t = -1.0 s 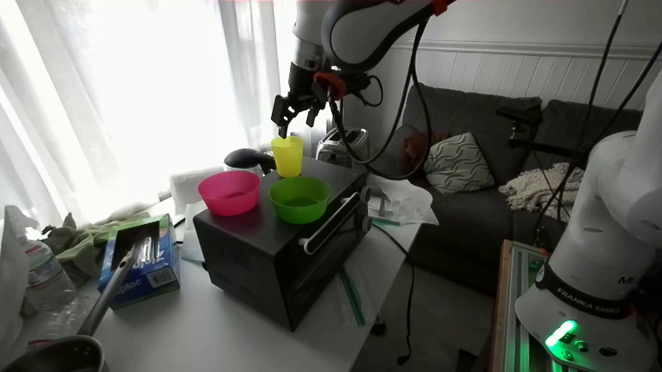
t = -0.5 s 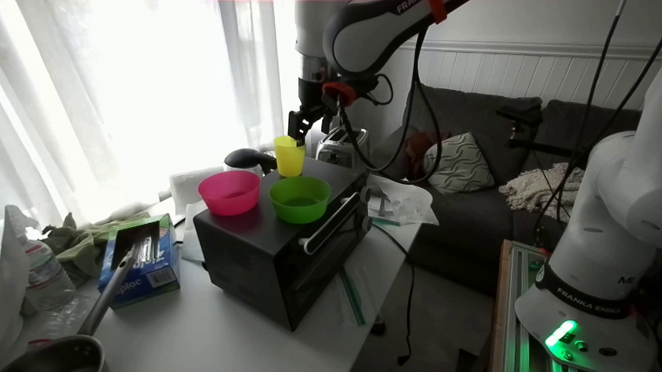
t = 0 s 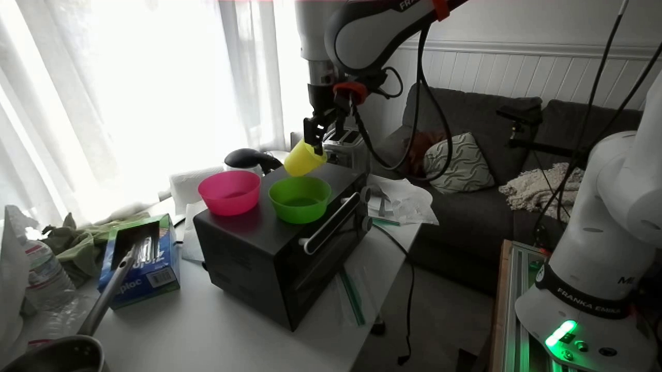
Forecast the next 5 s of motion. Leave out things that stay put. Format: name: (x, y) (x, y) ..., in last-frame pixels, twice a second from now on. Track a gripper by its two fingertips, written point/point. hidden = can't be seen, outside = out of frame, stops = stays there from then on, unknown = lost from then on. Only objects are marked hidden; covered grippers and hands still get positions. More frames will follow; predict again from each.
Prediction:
yellow plastic cup: (304, 158) (309, 163) (309, 169) (305, 173) (305, 173) (304, 173) (304, 172) (304, 170) (305, 169) (307, 164) (308, 151)
gripper: (339, 134)/(320, 152) (351, 134)/(334, 153) (356, 131)/(341, 151) (342, 116)/(331, 136) (320, 134)/(312, 154) (302, 147)/(302, 166) (296, 153)/(297, 172) (297, 153)/(299, 172) (295, 158)/(299, 176) (298, 159)/(301, 172) (302, 146)/(301, 155)

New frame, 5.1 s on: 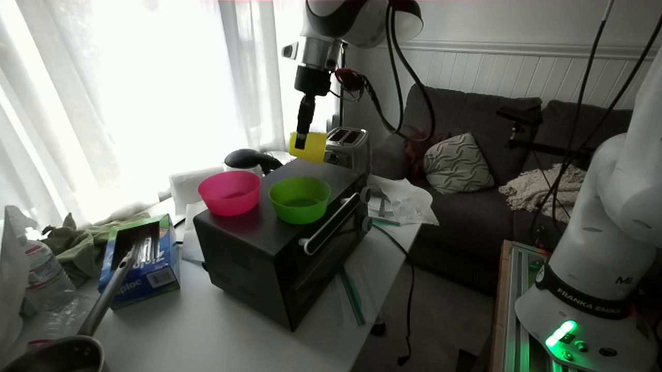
gripper: (302, 141)/(301, 148) (303, 135)/(302, 137) (312, 145)/(313, 146) (306, 142)/(306, 141) (300, 142)/(301, 143) (297, 142)/(302, 144) (299, 143)/(305, 146) (301, 127)/(309, 133) (309, 102)/(321, 113) (313, 97)/(329, 109) (317, 98)/(334, 109)

